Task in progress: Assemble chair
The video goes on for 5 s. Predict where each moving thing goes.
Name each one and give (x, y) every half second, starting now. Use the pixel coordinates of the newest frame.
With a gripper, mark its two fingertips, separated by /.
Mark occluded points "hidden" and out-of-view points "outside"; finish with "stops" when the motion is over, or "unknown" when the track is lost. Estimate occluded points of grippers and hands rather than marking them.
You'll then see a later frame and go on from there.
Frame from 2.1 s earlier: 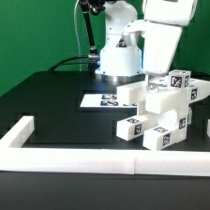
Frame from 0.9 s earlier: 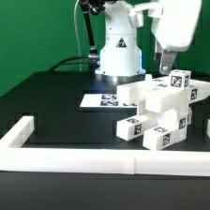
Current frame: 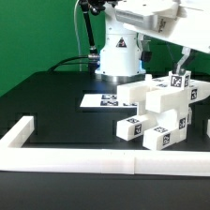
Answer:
white chair assembly: (163, 109) (163, 109) (164, 109) (165, 110) (166, 110) (168, 110) (171, 110) (176, 109) (180, 109) (179, 109) (175, 109)
white cube nut with tags: (179, 79) (179, 79) (181, 80) (182, 80) (183, 80) (184, 81) (185, 82) (195, 83) (207, 83) (204, 83) (190, 82)
gripper: (175, 72)/(147, 62) (190, 79)/(160, 68) (192, 80)/(168, 71) (183, 78)/(171, 73) (181, 78)/(170, 73) (177, 78)/(172, 73) (174, 76)/(177, 73) (171, 77)/(178, 72) (176, 78)/(173, 70) (179, 78)/(163, 68) (161, 88)/(148, 76)

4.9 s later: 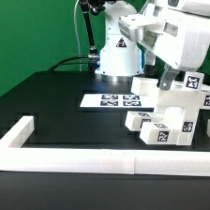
white chair assembly: (178, 108) (170, 110) (170, 111) (170, 111) (170, 111) (170, 111) (170, 111) (170, 111) (169, 111) (171, 110) (176, 110)
white cube nut with tags: (194, 81) (182, 83) (182, 83) (182, 83) (182, 83) (182, 83) (182, 83) (182, 83) (182, 83) (182, 83) (190, 83)
gripper: (165, 85)/(151, 74) (151, 93)/(140, 80) (159, 75)/(149, 65) (183, 64)/(177, 56) (182, 65)/(178, 57) (166, 70)/(174, 64) (173, 79)/(179, 71) (175, 84)/(180, 77) (176, 82)/(179, 79) (173, 81)/(182, 79) (166, 79)/(189, 80)

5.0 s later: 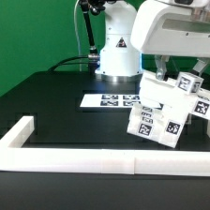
white chair assembly: (176, 110) (180, 111) (180, 111) (180, 111) (180, 111) (175, 110) (166, 107) stops
white cube nut with tags: (190, 83) (199, 88) (199, 88) (199, 88) (199, 88) (187, 86) (166, 82) stops
gripper: (166, 79)/(189, 80) (163, 82)/(185, 79) (163, 81)/(182, 77) (168, 77)/(181, 71) (168, 77)/(179, 71) (156, 80)/(167, 73) (140, 86)/(152, 77) (133, 86)/(146, 78) (140, 69)/(154, 63) (144, 73)/(147, 64) (150, 76)/(138, 65)

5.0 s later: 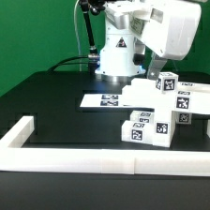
white chair assembly: (166, 107) (166, 107) (166, 108) (164, 108) (161, 108) (161, 108) (162, 109) (162, 109) (166, 110) stops
white cube nut with tags: (166, 82) (167, 83) (167, 83) (164, 83) (160, 82) (160, 82) (161, 82) (161, 83) (169, 85) (173, 87) (173, 87)
gripper: (150, 76)/(138, 65) (169, 82)/(155, 70) (169, 84)/(159, 74) (164, 81)/(159, 76) (153, 80)/(155, 75) (152, 79)/(160, 76) (152, 78)/(163, 77) (152, 77)/(167, 77) (154, 77)/(170, 78) (148, 78)/(179, 78) (150, 75)/(177, 73)

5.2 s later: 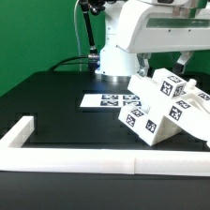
white chair assembly: (167, 110) (166, 109) (164, 108) (160, 107) stops
white cube nut with tags: (173, 87) (167, 84) (161, 82) (154, 81) (151, 80) (151, 80) (151, 80) (152, 80) stops
gripper: (147, 75)/(174, 73) (144, 78)/(171, 75) (138, 79)/(164, 76) (135, 83)/(160, 80) (135, 78)/(160, 75) (132, 73)/(160, 70) (129, 74)/(158, 70) (138, 80)/(166, 75) (143, 80)/(162, 76) (145, 79)/(157, 77) (145, 78)/(160, 78)

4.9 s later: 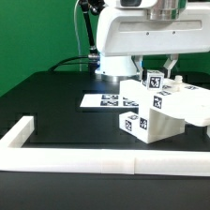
white chair assembly: (160, 106) (161, 106) (169, 105) (175, 106) (181, 105) (184, 105) (187, 106) stops
white cube nut with tags: (153, 80) (154, 79) (163, 79) (170, 79) (176, 80) (181, 80) (187, 82) (188, 83) (188, 83) (188, 83) (185, 81)
gripper: (145, 78)/(160, 77) (146, 77)/(162, 78) (157, 76)/(173, 78) (165, 76)/(179, 79) (173, 76)/(184, 80) (178, 76)/(188, 80) (175, 74)/(196, 82) (177, 74)/(199, 82) (177, 74)/(199, 82) (177, 74)/(200, 82) (176, 76)/(199, 84)

